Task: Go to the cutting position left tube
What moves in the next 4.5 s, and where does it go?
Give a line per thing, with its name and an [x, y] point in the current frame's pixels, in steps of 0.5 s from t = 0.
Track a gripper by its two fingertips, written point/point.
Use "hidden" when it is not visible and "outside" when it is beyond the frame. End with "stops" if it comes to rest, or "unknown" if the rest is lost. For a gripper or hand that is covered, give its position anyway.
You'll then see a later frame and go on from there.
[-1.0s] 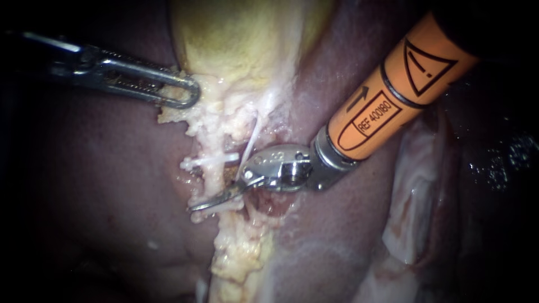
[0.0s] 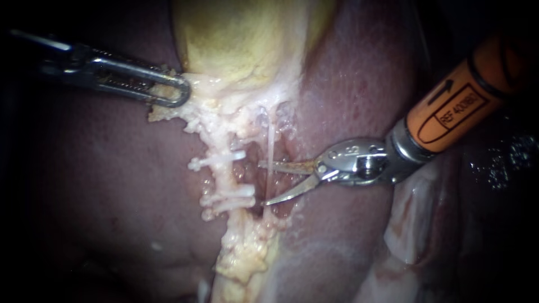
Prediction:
white tissue tube with clips: [226, 178] [225, 178] [225, 178] [220, 177] [216, 177] [211, 177] [220, 177] stops
right gripper: [256, 164]/[264, 204] [286, 172]/[296, 215] [254, 170]/[262, 212] [238, 172]/[241, 213] [221, 173]/[220, 214] [205, 174]/[199, 214] [211, 170]/[211, 208] [174, 175]/[183, 215] [165, 171]/[172, 210] [168, 171]/[175, 211]

